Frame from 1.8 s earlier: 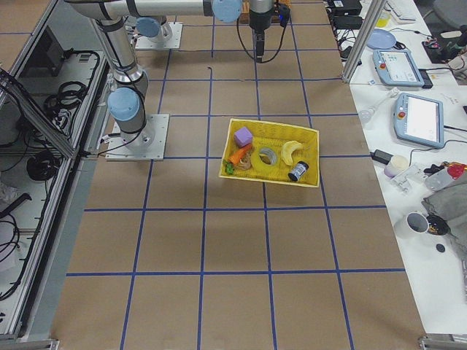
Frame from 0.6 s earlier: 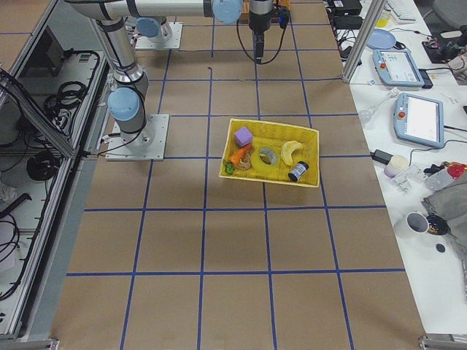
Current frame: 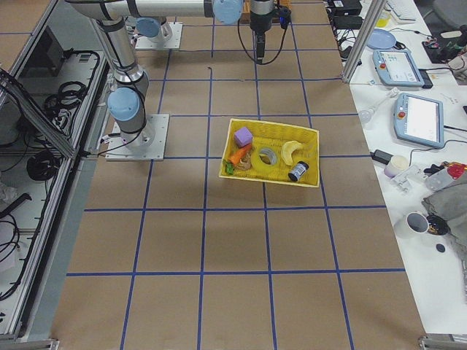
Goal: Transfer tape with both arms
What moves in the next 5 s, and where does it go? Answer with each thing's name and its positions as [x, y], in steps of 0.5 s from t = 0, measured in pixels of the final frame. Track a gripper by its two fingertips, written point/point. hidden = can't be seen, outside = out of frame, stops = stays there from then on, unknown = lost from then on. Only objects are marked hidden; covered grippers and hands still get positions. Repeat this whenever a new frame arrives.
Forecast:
yellow tape roll: [265, 160] [265, 160] [265, 160] [265, 160] [265, 160] [265, 160] [266, 159] [271, 149] [282, 118] [284, 95] [280, 75]
robot's right gripper: [258, 49]/[259, 63] [260, 52]/[261, 67] [264, 71]/[268, 87] [261, 120]/[271, 136] [259, 137]/[273, 151] [253, 143]/[267, 155] [255, 149]/[260, 154] [263, 144]/[267, 147] [277, 111]/[280, 114] [275, 79]/[278, 82] [273, 69]/[275, 72]

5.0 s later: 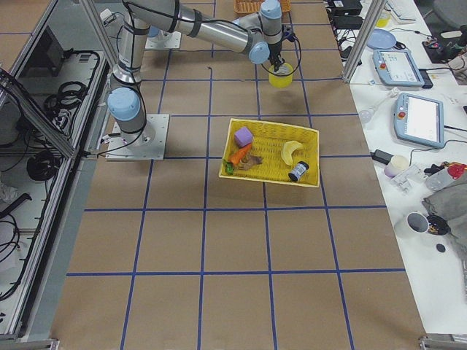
yellow tape roll: [280, 75] [267, 73] [254, 74] [242, 77] [241, 77] [241, 77] [240, 77] [240, 77] [240, 77] [240, 77] [243, 70]
robot's left gripper: outside outside outside outside outside outside/[240, 1] [243, 5]/[242, 12] [246, 29]/[245, 38] [246, 51]/[246, 61] [241, 63]/[239, 73] [238, 68]/[237, 76]
robot's right gripper: [273, 69]/[275, 72] [264, 67]/[266, 70] [244, 69]/[246, 71] [236, 71]/[237, 74] [236, 66]/[241, 73] [251, 45]/[257, 56] [261, 42]/[264, 56] [256, 42]/[257, 56] stops

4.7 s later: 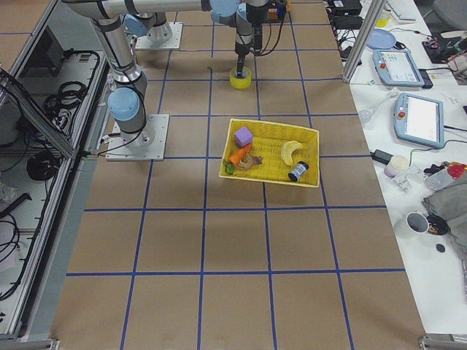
yellow tape roll: [240, 77] [246, 63] [252, 48] [257, 37] hidden hidden hidden hidden hidden hidden hidden
robot's left gripper: [239, 66]/[237, 75] [238, 70]/[237, 75] [244, 61]/[243, 64] [257, 27]/[256, 30] [257, 2]/[257, 5] outside outside outside outside outside outside

